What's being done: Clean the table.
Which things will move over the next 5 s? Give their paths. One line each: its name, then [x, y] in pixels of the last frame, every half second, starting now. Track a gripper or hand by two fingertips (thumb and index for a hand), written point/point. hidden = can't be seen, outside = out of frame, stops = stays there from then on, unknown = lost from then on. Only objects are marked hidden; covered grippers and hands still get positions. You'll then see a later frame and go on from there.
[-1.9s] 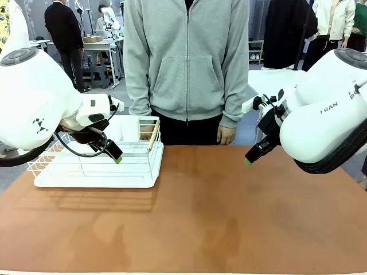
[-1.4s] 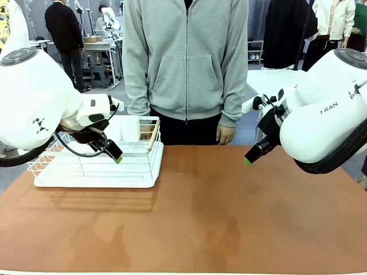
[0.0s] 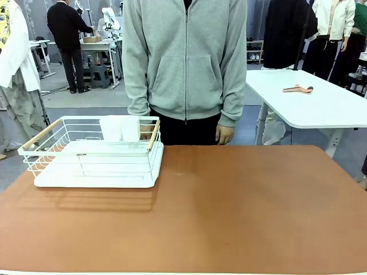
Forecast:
pink lint roller: [299, 89] [299, 89] [299, 89] [299, 89] [299, 89] [299, 89] [299, 89] [299, 89] [302, 81] [281, 70] [240, 76]
hand on the left: [153, 137]/[149, 143] [153, 137]/[149, 143] [153, 137]/[149, 143] [153, 137]/[149, 143] [152, 139]/[148, 144] [157, 140]/[152, 146] [188, 138]/[185, 144] [217, 125]/[213, 130] [224, 122]/[219, 129] [243, 103]/[244, 110] [239, 77]/[241, 85]
hand on the right: [217, 140]/[220, 144] [216, 140]/[220, 144] [216, 140]/[219, 144] [216, 140]/[218, 144] [219, 131]/[222, 136] [241, 103]/[244, 107] [262, 85]/[269, 86] [279, 88]/[285, 89] [289, 79]/[297, 79] [286, 61]/[292, 57] [250, 61]/[250, 66]

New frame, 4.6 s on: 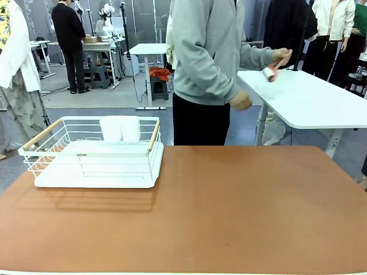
pink lint roller: [275, 68] [232, 78] [184, 84] [148, 84] [112, 90] [95, 100] [93, 101] [89, 102] stops
hand on the left: [248, 99]/[250, 105] [237, 71]/[239, 80] [185, 79]/[186, 87] [145, 81]/[145, 89] [110, 86]/[104, 94] [93, 93]/[85, 99] [91, 95]/[82, 100] [87, 95]/[78, 100] stops
hand on the right: [285, 57]/[291, 52] [241, 62]/[240, 70] [190, 70]/[186, 78] [183, 95]/[181, 103] [220, 129]/[219, 135] [238, 140]/[239, 145] [234, 141]/[237, 146] [224, 141]/[227, 146] stops
robot's left gripper: outside outside outside outside outside outside outside outside outside [4, 55]/[2, 96] [31, 59]/[23, 96]

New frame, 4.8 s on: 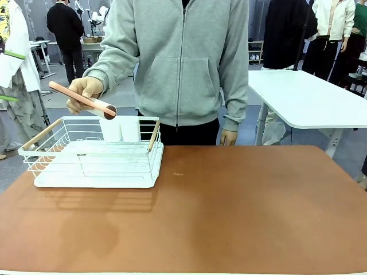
hand on the left: [86, 96]/[76, 101] [85, 97]/[76, 101] [85, 97]/[75, 101] [86, 97]/[76, 101] [87, 97]/[77, 101] [88, 97]/[77, 101] [88, 96]/[78, 101] [88, 95]/[78, 101] [87, 95]/[77, 100] [95, 104]/[87, 110] [106, 116]/[99, 122]
robot's left gripper: [23, 60]/[17, 98] [45, 62]/[35, 96] [63, 72]/[49, 103] [63, 71]/[50, 102] [70, 75]/[54, 105] [73, 77]/[59, 106] [77, 79]/[63, 108] [77, 87]/[69, 102] [76, 94]/[75, 95] [77, 91]/[73, 98] [77, 91]/[74, 98]

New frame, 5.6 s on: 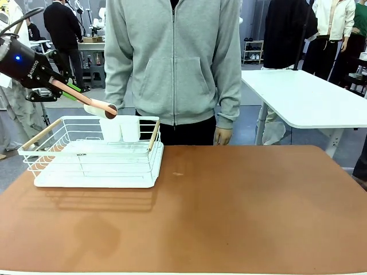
pink lint roller: [88, 101] [88, 101] [88, 101] [88, 101] [88, 101] [88, 102] [84, 107] [80, 111] [43, 114] [36, 114] [37, 116]
white wire dish rack: [95, 154] [95, 154] [95, 154] [102, 143] [146, 121] [200, 102] [209, 99] [218, 95] [219, 93] [210, 88] [198, 85]
hand on the left: [119, 129]/[115, 136] [92, 133]/[87, 142] [64, 136]/[58, 148] [65, 127]/[60, 140] [106, 116]/[98, 129] [150, 100]/[142, 117] [159, 96]/[151, 113] [167, 92]/[160, 110] [169, 91]/[162, 108] [161, 87]/[154, 102] [151, 85]/[144, 100]
hand on the right: [216, 142]/[220, 146] [189, 143]/[194, 152] [162, 144]/[168, 158] [160, 134]/[168, 148] [198, 114]/[203, 127] [238, 100]/[245, 106] [245, 97]/[251, 103] [252, 93]/[257, 100] [253, 92]/[258, 99] [242, 88]/[248, 95] [230, 85]/[236, 92]
robot's left gripper: [77, 91]/[74, 98] [77, 91]/[74, 98] [77, 91]/[74, 98] [77, 91]/[74, 98] [77, 91]/[74, 98] [77, 91]/[74, 98] [77, 91]/[74, 98] [74, 95]/[71, 101] [30, 103]/[23, 106] [31, 101]/[25, 101] [32, 102]/[25, 103]

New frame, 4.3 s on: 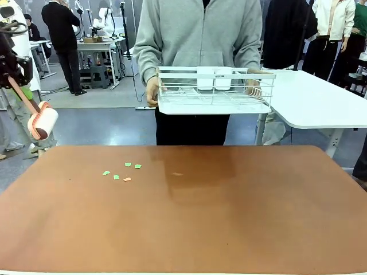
pink lint roller: [36, 112] [36, 116] [38, 116] [51, 131] [62, 142] [69, 147] [69, 148] [72, 151] [82, 157] [88, 160] [91, 161]
white wire dish rack: [215, 91] [202, 85] [192, 86] [190, 86] [189, 85] [189, 84] [188, 85] [188, 86] [188, 86] stops
hand on the left: [165, 88]/[158, 104] [155, 84]/[147, 100] [146, 87]/[139, 101] [146, 85]/[139, 99] [146, 84]/[139, 98] [146, 83]/[138, 97] [145, 84]/[137, 97] [144, 85]/[137, 98] stops
hand on the right: [247, 90]/[253, 97] [235, 85]/[240, 92] [224, 85]/[230, 92] [224, 85]/[230, 92] [224, 85]/[230, 91] [223, 85]/[230, 91] [222, 86]/[229, 92] [222, 87]/[229, 93] stops
robot's left gripper: [30, 98]/[23, 99] [30, 102]/[24, 102] [32, 103]/[26, 103] [40, 114]/[34, 115] [56, 129]/[52, 131] [59, 136]/[56, 138] [60, 136]/[56, 138] [60, 138]/[57, 140] [74, 147]/[71, 149] [78, 149]/[75, 152] [81, 151]/[79, 154]

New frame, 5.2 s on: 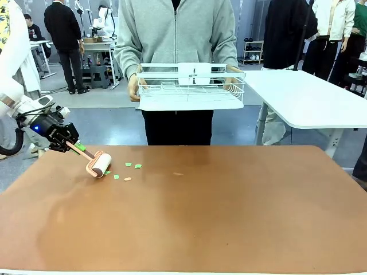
pink lint roller: [93, 161] [103, 161] [114, 163] [126, 164] [136, 164] [151, 166] [158, 166] [157, 150] [151, 137] [134, 136] [91, 127]
white wire dish rack: [191, 87] [193, 88] [197, 88] [201, 88] [203, 88] [205, 88] [208, 88] [209, 88] [206, 88] [201, 90] [197, 91]
green paper scrap: [107, 172] hidden hidden [146, 168] hidden hidden [171, 167] [169, 152] [163, 139] [147, 139] [107, 133]
green paper scrap: [116, 177] [116, 177] hidden [136, 168] [146, 170] hidden hidden hidden hidden hidden hidden
green paper scrap: [128, 164] [128, 164] [128, 164] hidden [151, 156] hidden hidden hidden hidden hidden hidden
green paper scrap: [138, 166] [138, 166] [138, 166] hidden hidden [165, 159] hidden hidden hidden hidden hidden
hand on the left: [147, 87]/[140, 100] [148, 87]/[142, 100] [152, 88]/[145, 101] [155, 88]/[148, 101] [158, 88]/[151, 101] [161, 88]/[154, 100] [163, 87]/[156, 100] [163, 87]/[157, 101] [161, 88]/[154, 101] [156, 89]/[150, 103] [151, 91]/[146, 105]
hand on the right: [226, 88]/[232, 94] [228, 88]/[234, 95] [231, 88]/[237, 95] [234, 88]/[240, 95] [236, 88]/[243, 95] [239, 88]/[245, 95] [241, 88]/[247, 95] [242, 88]/[248, 95] [240, 88]/[246, 95] [236, 88]/[242, 95] [232, 88]/[238, 96]
robot's left gripper: [84, 150]/[81, 154] [93, 150]/[91, 154] [105, 152]/[102, 155] [117, 154]/[114, 157] [126, 155]/[123, 158] [141, 155]/[138, 158] [150, 154]/[147, 158] [149, 143]/[146, 146] [139, 126]/[137, 129] [129, 125]/[126, 128] [74, 116]/[69, 119]

